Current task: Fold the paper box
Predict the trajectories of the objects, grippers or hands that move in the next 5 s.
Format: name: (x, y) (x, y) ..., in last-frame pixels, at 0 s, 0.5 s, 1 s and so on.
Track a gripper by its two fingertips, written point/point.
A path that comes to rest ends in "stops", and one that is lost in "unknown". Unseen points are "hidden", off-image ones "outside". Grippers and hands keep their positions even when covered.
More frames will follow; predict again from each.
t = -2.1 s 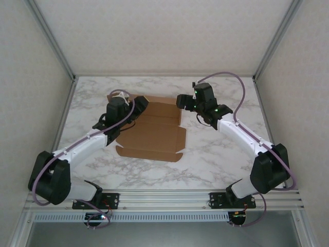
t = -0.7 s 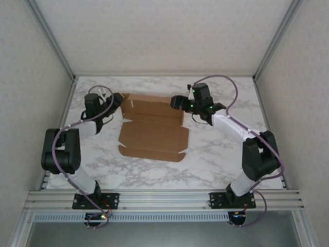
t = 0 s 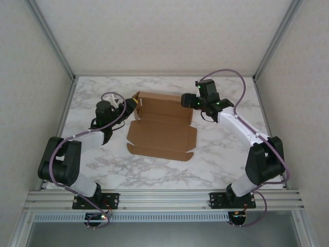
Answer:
brown cardboard box: (162, 127) (161, 126) (161, 126) (163, 126) (169, 128) (169, 128) (168, 128) (172, 132) (175, 135) (178, 138) (179, 139)
robot's left gripper: (133, 105)/(137, 101) (119, 98)/(123, 94) (101, 91)/(105, 86) (126, 97)/(132, 94) (130, 105)/(136, 103) (132, 105)/(139, 104) (118, 90)/(124, 89) (127, 88)/(132, 86) (137, 102)/(142, 101) (133, 105)/(140, 103) (129, 100)/(136, 97)
robot's right gripper: (184, 99)/(199, 101) (171, 86)/(179, 85) (155, 94)/(160, 92) (157, 95)/(162, 93) (158, 101)/(164, 98) (158, 101)/(165, 97) (161, 96)/(168, 92) (163, 101)/(171, 97) (167, 98)/(175, 95) (167, 102)/(176, 98) (178, 93)/(190, 94)

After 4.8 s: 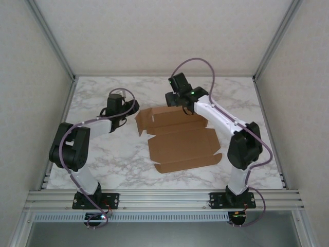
brown cardboard box: (179, 139) (179, 139) (178, 138) (178, 136) (179, 133) (184, 133) (187, 132) stops
robot's left gripper: (130, 106)/(136, 103) (129, 101)/(136, 98) (128, 101)/(134, 98) (126, 102)/(133, 100) (125, 102)/(132, 100) (129, 107)/(136, 108) (140, 113)/(147, 115) (146, 115)/(152, 118) (152, 117)/(159, 120) (151, 115)/(158, 118) (156, 114)/(163, 117)
robot's right gripper: (171, 98)/(181, 96) (180, 103)/(189, 111) (186, 103)/(189, 111) (186, 104)/(187, 106) (189, 102)/(189, 103) (191, 101)/(191, 101) stops

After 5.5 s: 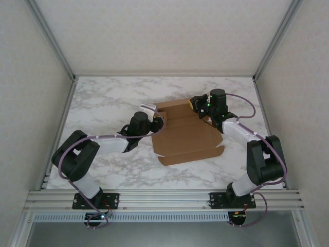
brown cardboard box: (187, 132) (185, 133) (183, 134) (180, 133) (179, 134) (178, 136) (178, 136) (179, 134) (180, 131) (177, 134) (175, 139)
robot's left gripper: (155, 114)/(162, 117) (151, 118)/(158, 119) (152, 117)/(155, 118) (149, 116)/(151, 116) (148, 115)/(150, 115) (153, 115)/(154, 115) (155, 112)/(157, 112) (156, 109)/(157, 109) (155, 108)/(156, 108) (156, 108)/(157, 108) (161, 109)/(161, 109)
robot's right gripper: (190, 101)/(190, 101) (189, 103)/(189, 104) (188, 104)/(188, 106) (182, 106)/(184, 112) (178, 103)/(182, 112) (167, 108)/(172, 115) (168, 107)/(171, 113) (166, 108)/(170, 114) (165, 107)/(172, 118) (173, 113)/(185, 121) (175, 94)/(191, 94)

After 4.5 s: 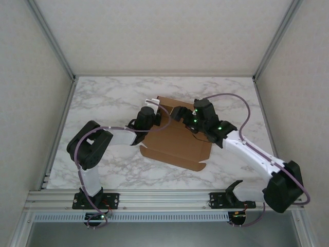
brown cardboard box: (177, 134) (175, 139) (174, 139) (175, 138) (174, 137) (173, 136) (173, 136) (173, 136) (174, 134) (179, 125) (183, 120)
robot's left gripper: (156, 108)/(157, 108) (160, 109)/(161, 109) (161, 109)/(162, 110) (161, 108)/(161, 108) (156, 107)/(161, 108) (152, 106)/(158, 107) (146, 107)/(150, 107) (136, 102)/(140, 101) (131, 102)/(135, 101) (125, 97)/(130, 96) (131, 107)/(134, 106)
robot's right gripper: (173, 113)/(184, 121) (176, 94)/(191, 94) (173, 104)/(184, 104) (171, 103)/(179, 103) (172, 103)/(181, 103) (176, 97)/(188, 96) (180, 100)/(186, 99) (185, 109)/(185, 109) (188, 107)/(188, 107) (197, 101)/(197, 101) (198, 109)/(205, 112)

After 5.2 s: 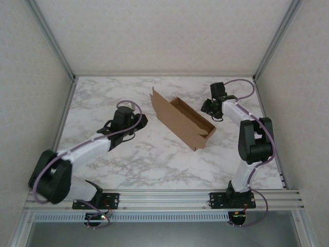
brown cardboard box: (183, 119) (178, 119) (173, 119) (168, 119) (166, 117) (165, 115) (165, 114) (166, 118) (165, 120) (163, 115) (162, 111)
robot's left gripper: (143, 119)/(145, 118) (163, 105)/(165, 104) (139, 91)/(144, 87) (119, 99)/(125, 94) (116, 113)/(121, 108) (126, 114)/(131, 110) (143, 106)/(146, 103) (162, 97)/(164, 96) (122, 90)/(128, 85) (110, 114)/(114, 109) (133, 132)/(138, 125)
robot's right gripper: (205, 110)/(213, 113) (200, 123)/(207, 129) (183, 134)/(192, 139) (181, 101)/(191, 100) (173, 100)/(182, 96) (182, 113)/(189, 114) (193, 129)/(196, 130) (175, 139)/(177, 139) (161, 139)/(167, 138) (157, 106)/(163, 105) (154, 106)/(160, 105)

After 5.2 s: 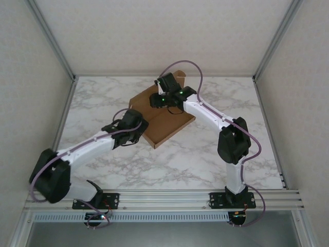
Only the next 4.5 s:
robot's left gripper: (138, 133)/(144, 124) (145, 136)/(152, 129) (143, 134)/(150, 129) (139, 129)/(145, 127) (137, 129)/(142, 128) (136, 129)/(141, 128) (137, 129)/(142, 128) (134, 128)/(143, 126) (132, 121)/(141, 118) (135, 125)/(140, 124)
robot's right gripper: (153, 102)/(158, 101) (152, 102)/(158, 102) (160, 102)/(166, 102) (178, 118)/(187, 115) (190, 116)/(198, 114) (193, 120)/(197, 118) (193, 119)/(194, 118) (192, 120)/(193, 120) (192, 127)/(192, 127) (191, 129)/(192, 129)

